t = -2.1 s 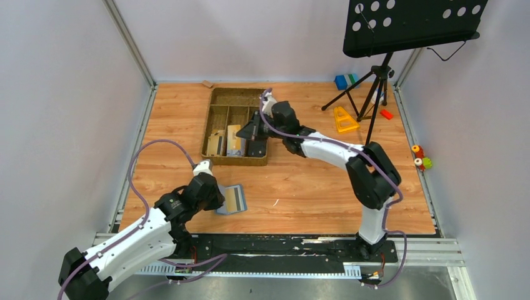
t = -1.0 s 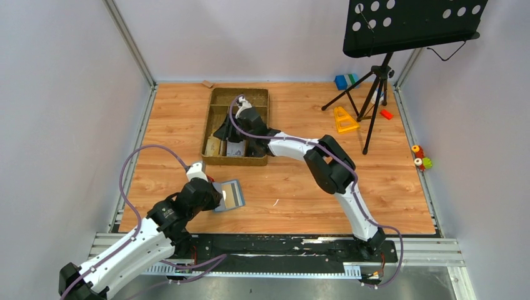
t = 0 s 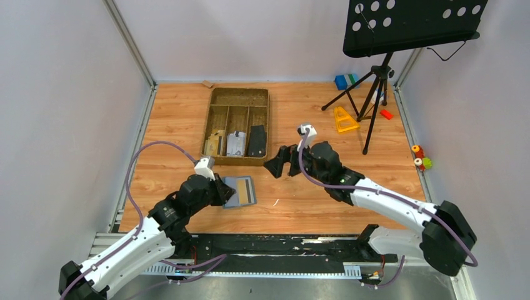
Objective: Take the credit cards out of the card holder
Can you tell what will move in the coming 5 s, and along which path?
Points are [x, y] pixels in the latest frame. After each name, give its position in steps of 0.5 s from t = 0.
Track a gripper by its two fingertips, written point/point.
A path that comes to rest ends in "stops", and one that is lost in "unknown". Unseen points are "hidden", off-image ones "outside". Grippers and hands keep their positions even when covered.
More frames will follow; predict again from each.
blue card holder: [237, 191] [253, 187] [265, 184] [270, 185] [272, 187] [269, 189] [268, 186] [270, 183] stops
gold card with black stripe: [244, 191] [261, 187] [274, 184] [281, 185] [282, 188] [279, 190] [278, 186] [280, 184] stops
robot's left gripper: [233, 190]/[234, 190] [252, 187]/[253, 187] [260, 183]/[260, 183] [263, 183]/[264, 184] [262, 184]/[262, 184] [259, 186]/[259, 186] [260, 182]/[261, 182] [259, 183]/[263, 184] [247, 179]/[254, 180] [273, 192]/[278, 195] [274, 192]/[276, 193]
robot's right gripper: [265, 163]/[283, 157] [281, 185]/[296, 176] [283, 187]/[297, 180] [287, 183]/[291, 182] [288, 183]/[289, 183] [287, 187]/[287, 187] [285, 188]/[287, 187] [285, 188]/[285, 188] [290, 187]/[291, 186] [287, 186]/[288, 186] [286, 186]/[286, 186]

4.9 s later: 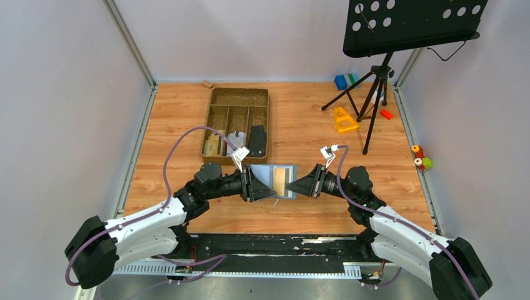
robot's left gripper: [274, 191]/[277, 193] [275, 196]/[275, 197] [270, 189]/[270, 189] [257, 188]/[264, 190] [256, 193]/[267, 195] [265, 186]/[265, 186] [265, 187]/[265, 187] [265, 187]/[265, 187] [265, 186]/[265, 186] [265, 187]/[265, 187] [256, 187]/[263, 188]

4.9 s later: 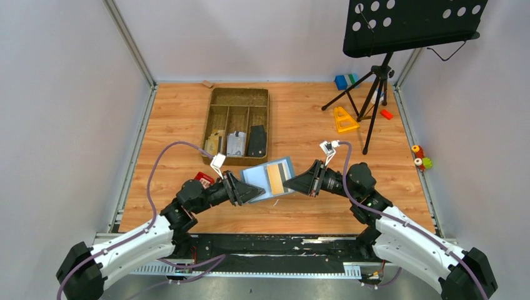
blue card holder: [268, 180] [273, 181] [272, 181] [270, 181] [270, 181] [272, 182] [272, 183] [273, 183] [284, 178] [294, 176] [302, 174]
gold card with black stripe: [277, 178] [281, 179] [278, 181] [276, 180] [276, 180] [277, 181] [277, 181] [276, 181] [274, 180] [265, 171] [243, 145]
robot's left gripper: [260, 187]/[264, 189] [244, 180]/[253, 181] [269, 189]/[275, 191] [271, 189]/[272, 190] [273, 190]/[274, 190] [273, 191]/[273, 191] [272, 191]/[272, 191] [276, 192]/[276, 192] [273, 190]/[273, 190] [266, 191]/[266, 191] [238, 153]/[238, 153]
robot's right gripper: [284, 182]/[284, 182] [287, 184]/[288, 184] [284, 185]/[285, 185] [281, 184]/[282, 184] [281, 184]/[282, 184] [283, 186]/[284, 186] [285, 185]/[285, 185] [283, 184]/[283, 184] [296, 179]/[296, 179] [307, 179]/[307, 180] [312, 179]/[313, 180]

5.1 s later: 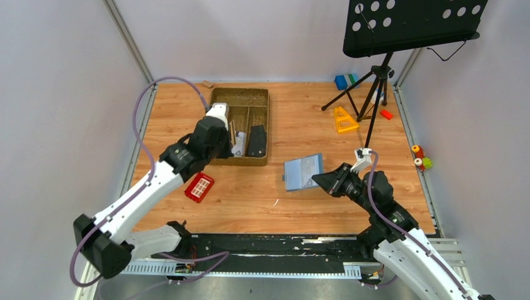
blue card holder: [303, 172] [306, 172] [306, 173] [304, 173] [294, 174] [285, 177] [283, 180] [285, 179] [282, 180] stops
gold card with black stripe: [233, 133] hidden hidden [216, 146] hidden [216, 146] stops
robot's left gripper: [231, 145]/[231, 145] [214, 139]/[214, 139] [212, 144]/[217, 146] [206, 140]/[229, 146] [252, 171]/[263, 171] [272, 171]/[272, 171] [275, 171]/[275, 171] [279, 170]/[279, 170] [277, 171]/[277, 171] stops
robot's right gripper: [313, 177]/[314, 177] [316, 177]/[317, 177] [316, 178]/[317, 178] [314, 179]/[315, 179] [305, 179]/[306, 180] [299, 180]/[299, 180] [295, 182]/[298, 181] [298, 183]/[299, 182] [293, 183]/[294, 183] [290, 185]/[291, 184] [289, 187]/[289, 186]

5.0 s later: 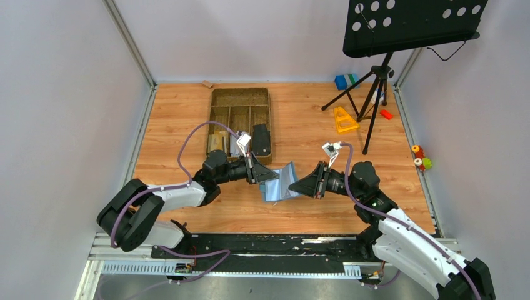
blue card holder: [280, 183] [280, 184] [280, 185] [280, 185] [281, 186] [284, 187] [287, 189] [289, 190] [288, 190] stops
robot's right gripper: [289, 187]/[289, 186] [289, 189]/[289, 188] [288, 189]/[289, 188] [287, 188]/[288, 188] [287, 189]/[288, 189] [291, 190]/[297, 187] [287, 193]/[297, 191] [279, 194]/[294, 191] [279, 194]/[295, 191] [282, 192]/[293, 190] [285, 191]/[291, 190]

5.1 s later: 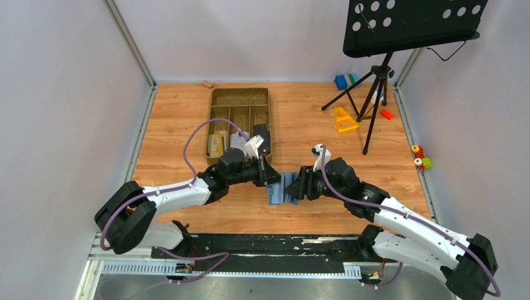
robot's left gripper: [285, 179]/[285, 179] [285, 179]/[285, 179] [285, 180]/[285, 180] [287, 180]/[287, 180] [287, 179]/[287, 179] [264, 176]/[273, 176] [251, 177]/[259, 177] [264, 181]/[271, 183] [271, 180]/[274, 181] [277, 182]/[277, 182] [272, 185]/[272, 185]
robot's right gripper: [286, 190]/[294, 188] [288, 190]/[298, 189] [298, 190]/[307, 189] [303, 187]/[319, 187] [301, 192]/[302, 192] [302, 190]/[303, 190] [301, 188]/[302, 188] [296, 188]/[297, 188] [295, 188]/[295, 188] [295, 188]/[296, 188] [307, 184]/[313, 184]

